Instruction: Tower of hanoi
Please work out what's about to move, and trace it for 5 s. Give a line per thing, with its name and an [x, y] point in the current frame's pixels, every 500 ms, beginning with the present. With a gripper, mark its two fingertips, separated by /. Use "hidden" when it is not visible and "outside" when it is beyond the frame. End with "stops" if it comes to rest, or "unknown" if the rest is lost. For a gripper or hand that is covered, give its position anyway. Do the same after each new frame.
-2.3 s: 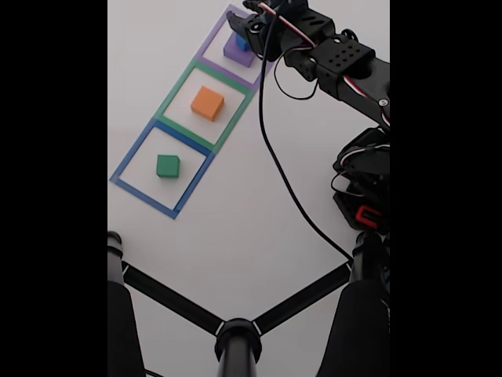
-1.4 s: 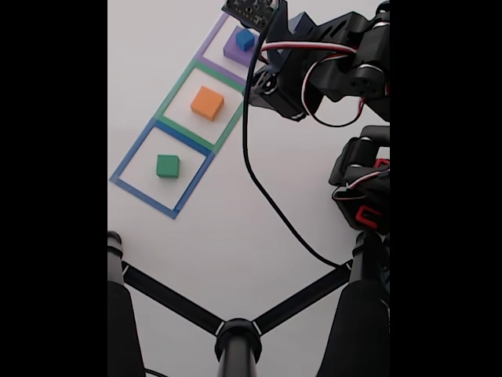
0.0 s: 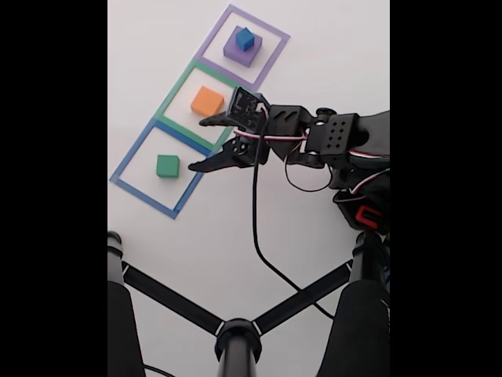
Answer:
green cube: [168, 166] [168, 166] [168, 166] [168, 166] [168, 166] [168, 166] [166, 163] [157, 151] [156, 124] [206, 76] [244, 57]
black robot gripper: [200, 123]/[189, 167] [194, 132]/[185, 177] [183, 139]/[176, 182] [173, 145]/[167, 188] [166, 150]/[161, 193] [168, 152]/[163, 187] [168, 152]/[164, 177] [160, 138]/[153, 165] [162, 109]/[152, 139] [217, 58]/[202, 91] [258, 40]/[238, 73]

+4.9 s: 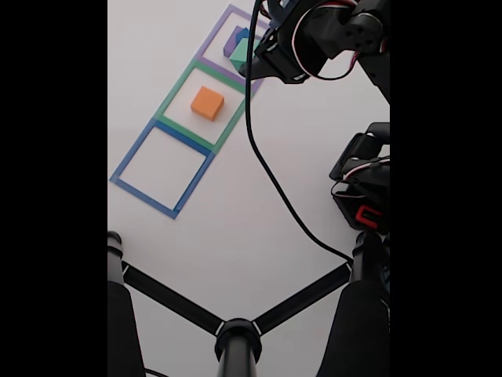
green cube: [246, 55] [236, 66] [226, 76] [217, 87] [212, 94] [204, 94] [203, 95] [206, 97] stops
black robot gripper: [260, 38]/[240, 71] [249, 51]/[229, 80] [237, 63]/[219, 89] [225, 76]/[208, 98] [220, 83]/[204, 105] [211, 83]/[197, 105] [210, 84]/[196, 106] [212, 86]/[198, 108] [213, 86]/[199, 108] [209, 83]/[191, 115] [213, 55]/[202, 71]

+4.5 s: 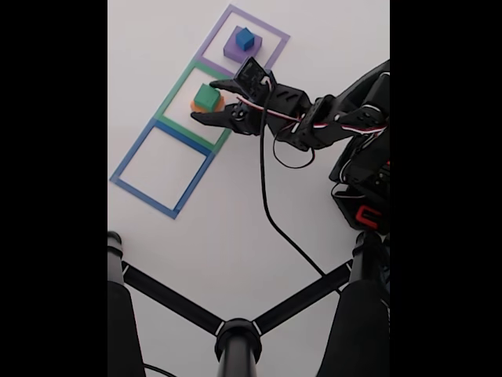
black robot gripper: [209, 83]/[191, 115] [213, 55]/[202, 71] [253, 16]/[241, 28] [295, 0]/[280, 0] [302, 0]/[273, 22] [285, 10]/[253, 33] [267, 20]/[232, 44] [257, 23]/[222, 48] [254, 24]/[221, 48] [251, 28]/[221, 49] [248, 30]/[222, 47]

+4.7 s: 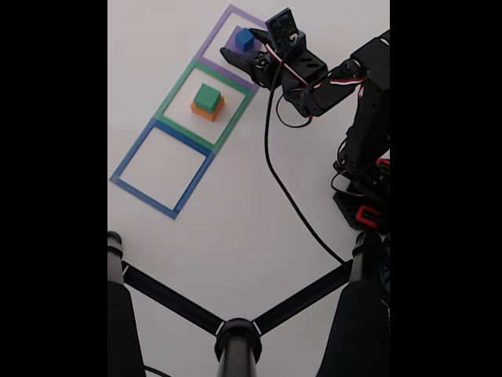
small blue cube: [245, 39] [242, 38] [239, 37] [231, 24] [229, 24] [235, 47] [223, 65] [212, 75] [208, 81] [209, 85] [210, 87]
black robot gripper: [249, 30]/[220, 50] [247, 30]/[223, 46] [245, 30]/[226, 43] [238, 17]/[221, 30] [237, 16]/[220, 33] [243, 37]/[227, 59] [231, 55]/[216, 76] [218, 64]/[204, 83] [212, 71]/[199, 88] [213, 75]/[201, 91] [215, 78]/[202, 94]

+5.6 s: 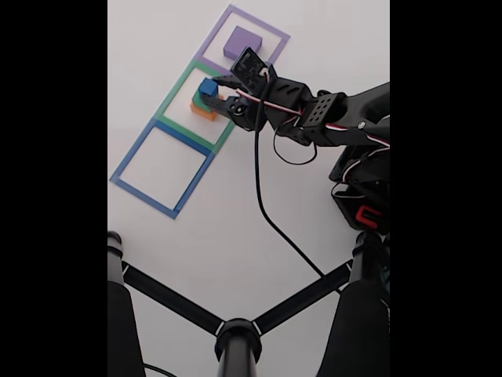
black robot gripper: [212, 79]/[200, 95] [203, 61]/[188, 81] [208, 42]/[192, 63] [272, 17]/[259, 32] [310, 4]/[280, 37] [309, 7]/[264, 54] [296, 14]/[248, 61] [283, 20]/[237, 62] [270, 25]/[225, 62] [264, 30]/[220, 66] [258, 33]/[216, 69]

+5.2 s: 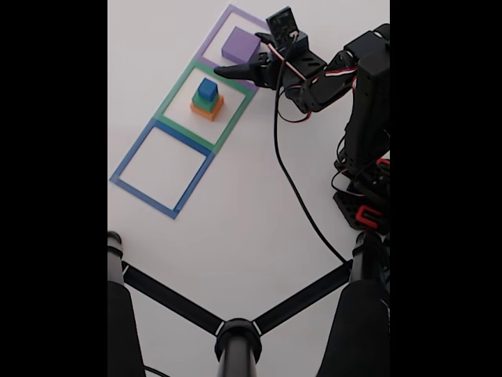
large purple block: [241, 47] [238, 49] [238, 46] [238, 43] [236, 28] [231, 10] [232, 35] [238, 91] [218, 121] [192, 145] [190, 150]
black robot gripper: [255, 34]/[214, 70] [253, 37]/[217, 64] [253, 37]/[223, 57] [253, 36]/[224, 56] [255, 17]/[223, 39] [251, 4]/[219, 21] [248, 24]/[221, 51] [248, 64]/[230, 114] [226, 95]/[212, 143] [198, 123]/[187, 163] [195, 130]/[186, 168]

